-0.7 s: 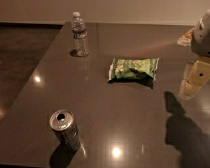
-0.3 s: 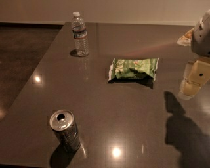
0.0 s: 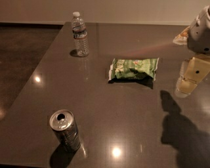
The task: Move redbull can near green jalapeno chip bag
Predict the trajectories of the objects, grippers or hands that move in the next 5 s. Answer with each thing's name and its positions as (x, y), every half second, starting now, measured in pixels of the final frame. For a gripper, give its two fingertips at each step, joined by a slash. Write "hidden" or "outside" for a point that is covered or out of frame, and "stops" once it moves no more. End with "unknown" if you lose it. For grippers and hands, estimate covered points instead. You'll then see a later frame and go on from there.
redbull can: (66, 131) (66, 131) (66, 131) (66, 131) (66, 131) (66, 131) (66, 131) (66, 131) (66, 131) (66, 130) (70, 123)
robot gripper: (174, 41)/(179, 95) (155, 43)/(167, 97) (138, 49)/(156, 105) (120, 58)/(143, 118) (105, 70)/(125, 133) (94, 79)/(111, 143) (83, 85)/(99, 149) (73, 92)/(87, 153) (66, 105)/(76, 150) (63, 112)/(67, 143) (70, 105)/(70, 131)

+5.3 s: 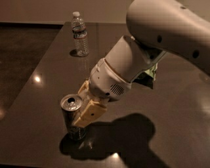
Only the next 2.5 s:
redbull can: (74, 117) (96, 94) (115, 80) (128, 73) (132, 73) (134, 72)
robot gripper: (75, 99)/(74, 124) (98, 79)/(96, 99) (118, 68)/(114, 84) (131, 62)/(126, 77) (135, 62)/(130, 76) (137, 62)/(132, 75)

